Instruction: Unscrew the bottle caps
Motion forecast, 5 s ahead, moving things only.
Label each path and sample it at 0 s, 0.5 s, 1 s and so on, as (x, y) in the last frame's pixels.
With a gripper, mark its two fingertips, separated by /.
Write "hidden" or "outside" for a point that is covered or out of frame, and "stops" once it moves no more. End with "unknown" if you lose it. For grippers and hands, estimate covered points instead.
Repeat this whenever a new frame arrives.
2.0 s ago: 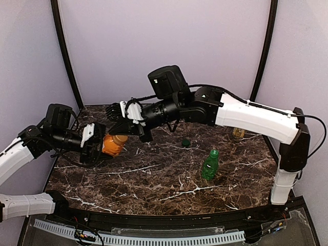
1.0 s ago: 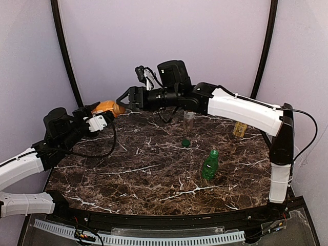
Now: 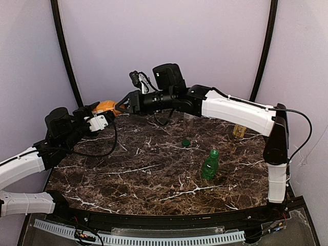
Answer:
orange juice bottle: (107, 109) (107, 115) (112, 139) (109, 149) (109, 149) (109, 147) (113, 128) (111, 118) (110, 115) (111, 122) (111, 135)
orange bottle cap: (120, 108) (119, 111) (123, 134) (121, 145) (121, 145) hidden (124, 120) (121, 112) (119, 109) (120, 117) (126, 127)
robot's left gripper: (99, 103)/(105, 114) (101, 109)/(107, 122) (109, 132)/(111, 146) (111, 145)/(111, 160) (111, 146)/(110, 160) (112, 143)/(112, 158) (112, 124)/(116, 138) (106, 110)/(113, 123) (105, 109)/(112, 121) (104, 109)/(111, 122) (111, 144)/(112, 158)
robot's right gripper: (117, 108)/(122, 109) (117, 115)/(122, 111) (123, 139)/(122, 128) (125, 151)/(121, 140) (125, 151)/(120, 140) (122, 151)/(115, 127) (122, 132)/(128, 101) (115, 99)/(130, 95) (111, 108)/(125, 103) (115, 110)/(122, 107) (123, 151)/(122, 141)

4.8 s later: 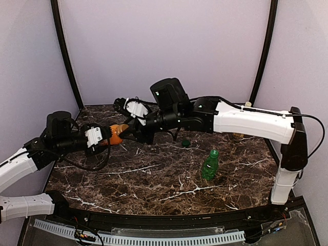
orange juice bottle: (112, 135) (109, 135) (105, 134) (102, 132) (98, 130) (97, 129) (99, 131) (100, 132) (100, 132) (121, 119) (148, 119)
orange bottle cap: (123, 131) (132, 121) (141, 111) hidden hidden (163, 141) stops
robot's left gripper: (110, 130)/(113, 144) (112, 157)/(110, 172) (106, 143)/(109, 156) (94, 132)/(101, 141) (94, 133)/(101, 142) (95, 132)/(102, 141) (101, 133)/(105, 144) (103, 134)/(106, 146) (102, 133)/(105, 145) (95, 125)/(105, 145) (81, 139)/(96, 147)
robot's right gripper: (120, 136)/(123, 128) (128, 163)/(123, 153) (136, 114)/(139, 105) (151, 144)/(155, 139) (162, 143)/(167, 140) (157, 146)/(169, 137) (126, 102)/(130, 81) (97, 128)/(98, 110) (96, 126)/(96, 118) (115, 111)/(118, 104) (154, 108)/(159, 105)

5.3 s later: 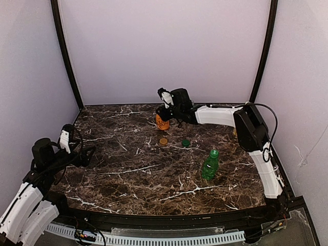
green plastic bottle: (210, 165) (210, 165) (210, 165) (210, 165) (210, 165) (210, 165) (210, 165) (209, 166) (180, 159) (126, 141) (110, 137)
bright green bottle cap: (214, 153) (214, 153) (214, 153) (214, 153) (214, 153) (214, 153) (214, 153) (213, 153) (188, 146) (140, 128) (126, 125)
robot's left gripper: (79, 141)/(94, 147) (79, 141)/(94, 148) (79, 141)/(94, 147) (80, 141)/(95, 148) (80, 140)/(95, 148) (82, 142)/(96, 150) (83, 142)/(96, 150) (83, 143)/(97, 150) (84, 142)/(97, 151) (89, 127)/(99, 146) (100, 134)/(104, 152)
robot's right gripper: (157, 112)/(163, 109) (158, 113)/(164, 111) (153, 110)/(167, 103) (149, 92)/(155, 84) (184, 126)/(200, 121) (205, 151)/(221, 145) (207, 152)/(219, 149) (210, 155)/(217, 153) (183, 149)/(188, 147) (128, 131)/(131, 130) (119, 125)/(121, 124)

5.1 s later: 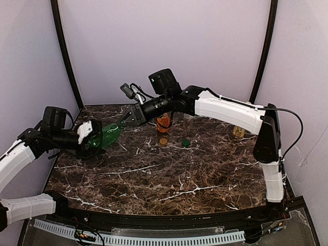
green plastic bottle: (105, 136) (105, 136) (104, 131) (102, 126) (101, 123) (102, 127) (103, 134) (104, 151) (105, 155) (106, 142) (104, 125)
bright green bottle cap: (122, 124) (122, 123) (121, 120) (118, 117) (116, 115) (118, 119) (119, 126) (120, 143) (121, 149) (121, 135) (118, 119)
robot's left gripper: (101, 136)/(105, 151) (102, 137)/(106, 150) (100, 130)/(104, 143) (93, 119)/(98, 133) (93, 118)/(98, 132) (93, 118)/(98, 132) (97, 133)/(100, 148) (103, 150)/(102, 165) (102, 153)/(102, 168) (103, 141)/(104, 156) (94, 121)/(99, 134)
robot's right gripper: (118, 124)/(121, 124) (118, 124)/(121, 123) (118, 123)/(125, 120) (116, 115)/(125, 115) (115, 114)/(122, 115) (116, 115)/(119, 116) (119, 132)/(121, 129) (120, 151)/(118, 143) (124, 155)/(120, 146) (130, 152)/(130, 119) (122, 109)/(134, 107)

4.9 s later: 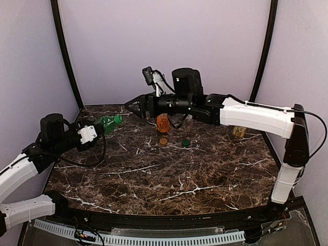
green plastic bottle: (105, 127) (102, 122) (102, 121) (104, 132) (106, 147) (107, 157) (107, 154) (105, 140) (104, 132) stops
bright green bottle cap: (118, 119) (118, 117) (118, 117) (120, 128) (122, 142) (123, 153) (121, 149) (119, 133) (118, 125) stops
robot's left gripper: (95, 122)/(100, 135) (92, 117)/(98, 130) (93, 117)/(98, 130) (96, 124)/(100, 138) (103, 154)/(103, 169) (104, 159)/(103, 173) (104, 148)/(105, 163) (97, 129)/(102, 142) stops
robot's right gripper: (125, 107)/(138, 103) (115, 116)/(123, 117) (115, 118)/(120, 119) (117, 126)/(120, 125) (121, 160)/(120, 152) (125, 166)/(119, 153) (127, 151)/(131, 120) (116, 120)/(126, 117) (116, 126)/(123, 125) (115, 123)/(120, 122) (117, 126)/(121, 125)

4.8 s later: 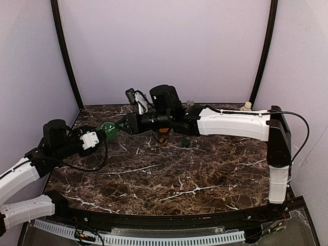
green plastic bottle: (104, 132) (105, 139) (106, 151) (108, 163) (108, 156) (107, 138) (104, 131) (104, 131) (106, 141) (106, 164) (106, 169)
bright green bottle cap: (118, 126) (120, 133) (122, 147) (123, 160) (123, 152) (120, 130) (118, 123) (119, 123) (121, 134) (121, 161) (122, 168)
robot's left gripper: (97, 128)/(102, 141) (99, 135)/(103, 149) (104, 160)/(103, 175) (105, 162)/(103, 176) (105, 156)/(104, 170) (97, 131)/(103, 144) (96, 127)/(101, 140) (96, 127)/(101, 140) (99, 135)/(103, 148) (105, 161)/(104, 175) (104, 164)/(102, 178)
robot's right gripper: (116, 126)/(121, 125) (118, 135)/(121, 132) (124, 165)/(122, 157) (126, 167)/(122, 161) (129, 165)/(121, 142) (122, 115)/(133, 104) (115, 122)/(124, 121) (115, 123)/(119, 123) (117, 134)/(119, 130) (123, 166)/(120, 158) (125, 170)/(120, 165)

